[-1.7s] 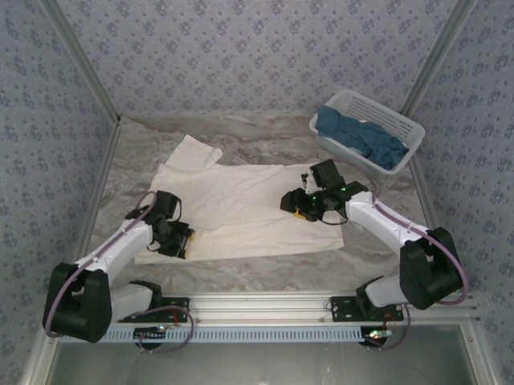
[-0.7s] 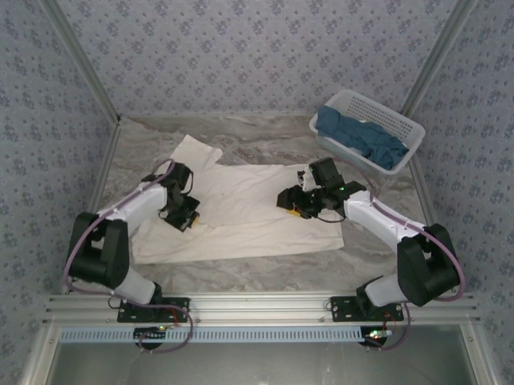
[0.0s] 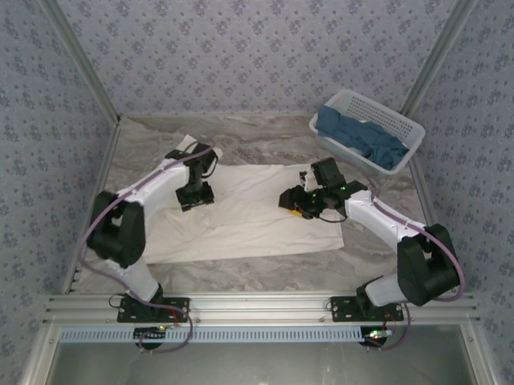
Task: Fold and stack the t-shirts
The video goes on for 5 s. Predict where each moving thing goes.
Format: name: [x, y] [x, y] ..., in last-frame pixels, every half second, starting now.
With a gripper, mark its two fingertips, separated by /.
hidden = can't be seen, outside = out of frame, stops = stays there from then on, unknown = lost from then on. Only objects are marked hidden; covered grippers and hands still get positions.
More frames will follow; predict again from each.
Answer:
robot's left gripper: [191, 208]/[204, 205] [169, 231]/[171, 229] [165, 205]/[166, 203] [160, 198]/[168, 192] [201, 215]/[210, 213] [205, 212]/[209, 212] [208, 211]/[208, 211] [211, 209]/[211, 209] [197, 208]/[212, 206] [164, 246]/[169, 241] [156, 248]/[161, 243]
robot's right gripper: [279, 205]/[288, 211] [276, 208]/[286, 214] [275, 208]/[285, 213] [282, 204]/[291, 209] [269, 198]/[280, 203] [271, 196]/[281, 201] [272, 196]/[282, 201] [273, 197]/[283, 202] [300, 204]/[310, 210] [323, 225]/[330, 229] [324, 231]/[332, 235]

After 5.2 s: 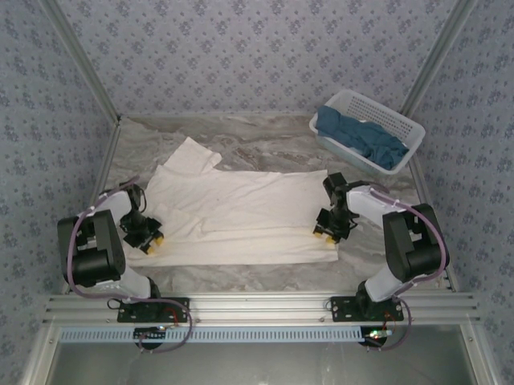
robot's left gripper: [152, 250]/[157, 245] [153, 179]/[162, 170] [170, 138]/[178, 130] [180, 139]/[190, 132] [185, 145]/[190, 142] [187, 147]/[187, 147] [187, 137]/[187, 137] [186, 140]/[186, 140] [184, 134]/[184, 134] [184, 136]/[184, 136] [176, 148]/[176, 148]
robot's right gripper: [319, 236]/[328, 240] [315, 190]/[329, 195] [314, 164]/[327, 170] [314, 165]/[327, 170] [314, 170]/[327, 176] [320, 168]/[332, 174] [319, 164]/[328, 169] [320, 167]/[329, 172] [320, 165]/[331, 170] [320, 173]/[328, 178] [322, 175]/[323, 175]

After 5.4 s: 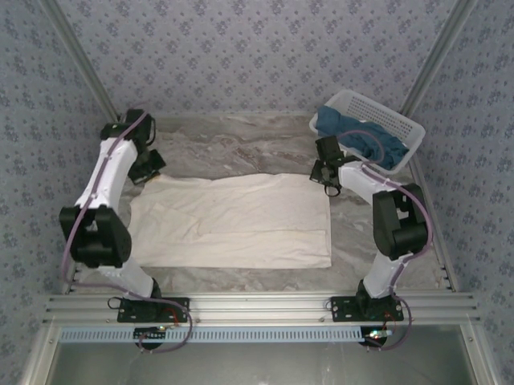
white t-shirt: [226, 221] [225, 233] [225, 236] [225, 238] [226, 236] [226, 236] [225, 237] [225, 237] [225, 237] [235, 233] [247, 228]
robot's left gripper: [152, 178]/[152, 178] [142, 215]/[142, 215] [131, 240]/[131, 240] [128, 243]/[128, 243] [132, 226]/[132, 226] [130, 181]/[130, 181] [132, 232]/[132, 232] [131, 239]/[132, 238] [130, 217]/[136, 212] [150, 210]/[152, 208] [157, 197]/[164, 192]
robot's right gripper: [324, 177]/[324, 177] [327, 207]/[328, 207] [329, 227]/[330, 227] [333, 228]/[333, 228] [331, 203]/[332, 203] [331, 182]/[331, 182] [331, 223]/[331, 223] [330, 228]/[331, 229] [332, 219]/[337, 221] [313, 219]/[318, 222] [333, 193]/[341, 197]

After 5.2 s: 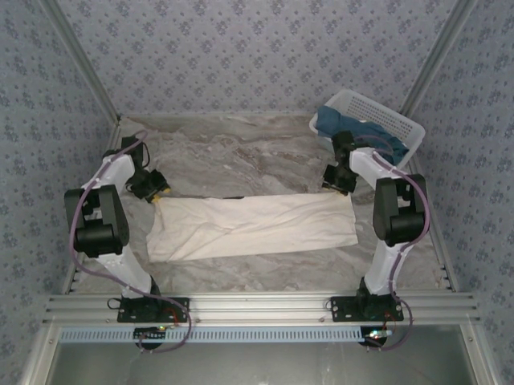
robot's left gripper: [159, 198]/[166, 193] [151, 206]/[161, 196] [157, 207]/[163, 202] [153, 191]/[153, 191] [148, 192]/[156, 188] [189, 213]/[200, 209] [205, 228]/[212, 226] [217, 244]/[223, 243] [206, 226]/[214, 222] [183, 230]/[192, 226] [163, 228]/[169, 223]
robot's right gripper: [328, 188]/[337, 192] [319, 201]/[329, 204] [319, 206]/[329, 208] [320, 210]/[329, 213] [320, 210]/[329, 212] [295, 189]/[309, 192] [289, 191]/[301, 194] [290, 196]/[302, 199] [290, 197]/[302, 199] [290, 199]/[302, 201] [287, 206]/[299, 210]

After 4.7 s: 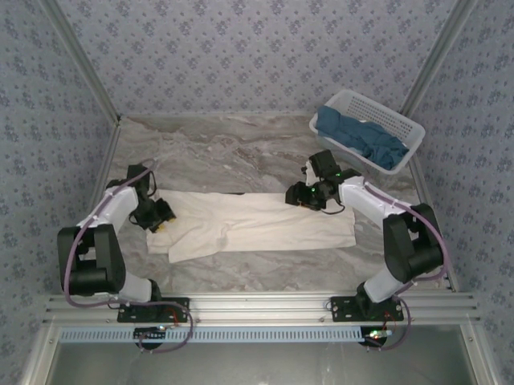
white t-shirt: [251, 223] [251, 223] [251, 223] [251, 223] [251, 222] [251, 222] [252, 221] [253, 221] [254, 221] [254, 207] [262, 190]
robot's left gripper: [164, 227]/[172, 221] [164, 230]/[170, 225] [169, 227]/[169, 227] [169, 228]/[169, 228] [165, 215]/[165, 215] [161, 203]/[161, 203] [161, 207]/[162, 206] [166, 210]/[175, 206] [183, 221]/[189, 215] [193, 183]/[199, 177] [240, 133]/[246, 125]
robot's right gripper: [288, 201]/[299, 204] [286, 206]/[298, 210] [287, 208]/[298, 212] [287, 211]/[298, 214] [289, 211]/[300, 214] [291, 211]/[301, 214] [291, 211]/[302, 214] [320, 201]/[331, 206] [332, 213]/[343, 216] [329, 219]/[339, 225] [292, 239]/[303, 246]

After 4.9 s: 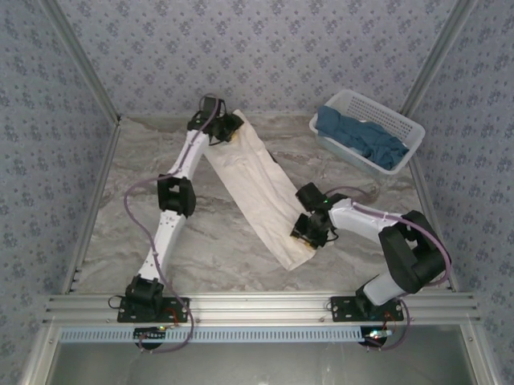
white t-shirt: [262, 190] [265, 192] [265, 192] [271, 192] [273, 192] [273, 192] [273, 192] [273, 194] [272, 195] [271, 197] [271, 179]
robot's left gripper: [234, 132]/[240, 124] [216, 119]/[226, 112] [212, 171]/[218, 165] [241, 153]/[246, 147] [232, 150]/[242, 142] [227, 236]/[240, 230] [242, 262]/[251, 259] [242, 268]/[248, 267] [246, 269]/[246, 269] [246, 262]/[246, 262] [249, 206]/[249, 206]
robot's right gripper: [297, 238]/[306, 244] [302, 212]/[315, 220] [299, 210]/[309, 214] [294, 223]/[303, 228] [299, 220]/[311, 227] [309, 240]/[320, 249] [303, 256]/[313, 265] [300, 263]/[310, 271] [304, 269]/[304, 269] [303, 260]/[303, 260] [299, 209]/[299, 210]

